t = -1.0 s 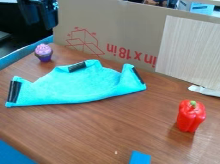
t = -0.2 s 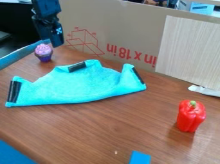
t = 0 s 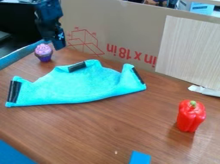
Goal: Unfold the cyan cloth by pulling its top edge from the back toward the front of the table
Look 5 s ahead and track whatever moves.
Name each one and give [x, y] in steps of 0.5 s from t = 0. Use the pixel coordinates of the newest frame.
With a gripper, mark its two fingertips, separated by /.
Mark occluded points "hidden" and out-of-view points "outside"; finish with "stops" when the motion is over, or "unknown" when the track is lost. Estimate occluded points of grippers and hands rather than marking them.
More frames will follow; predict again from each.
cyan cloth: [80, 85] [80, 85] [80, 85] [80, 85] [80, 85] [80, 83] [78, 83] [75, 88] [73, 95] [75, 105] [74, 110]
black robot gripper: [47, 40]/[61, 48] [57, 47]/[69, 55] [66, 52]/[78, 62] [70, 60]/[80, 69] [73, 67]/[79, 72] [71, 65]/[75, 67] [69, 72]/[72, 74] [70, 100]/[73, 103] [68, 118]/[71, 122] [62, 137]/[64, 141] [56, 155]/[58, 160]

